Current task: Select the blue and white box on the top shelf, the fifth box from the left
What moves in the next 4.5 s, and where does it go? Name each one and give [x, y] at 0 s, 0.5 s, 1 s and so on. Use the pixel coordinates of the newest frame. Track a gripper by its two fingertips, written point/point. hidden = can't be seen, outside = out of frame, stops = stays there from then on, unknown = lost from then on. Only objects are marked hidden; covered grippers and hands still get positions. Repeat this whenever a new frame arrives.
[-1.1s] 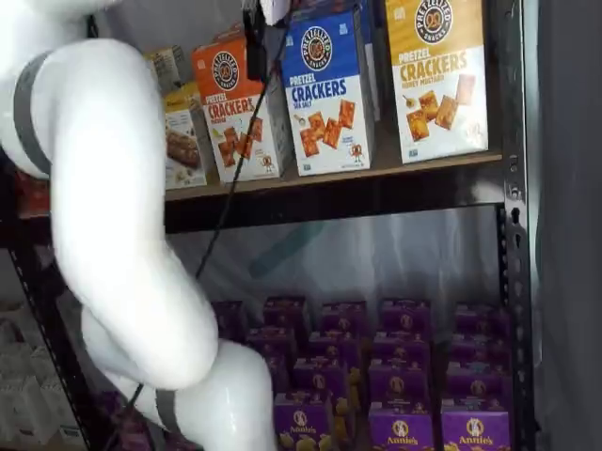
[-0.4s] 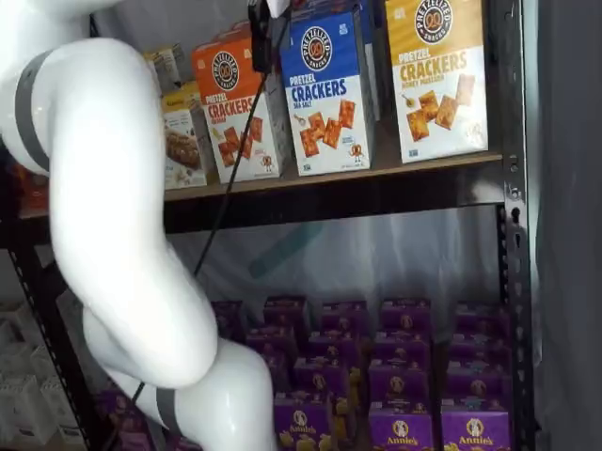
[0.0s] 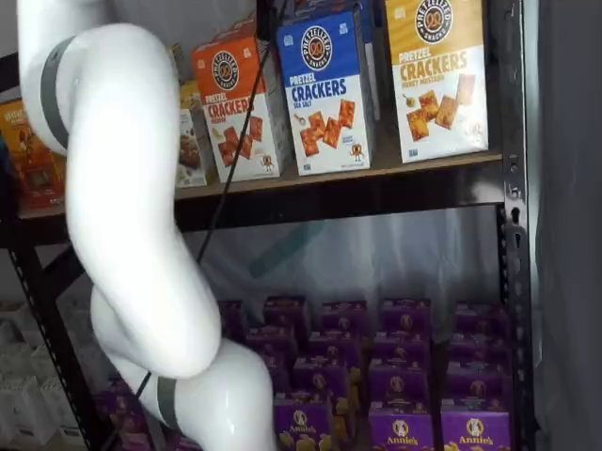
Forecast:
black robot gripper: [263, 40]/[270, 39] [282, 27]/[289, 26] [303, 37]/[309, 36] [311, 52]/[316, 51] [315, 63]/[320, 60] [316, 68]/[321, 65] [316, 69]/[321, 66] [316, 68]/[320, 65] [312, 65]/[317, 63] [309, 63]/[313, 61]

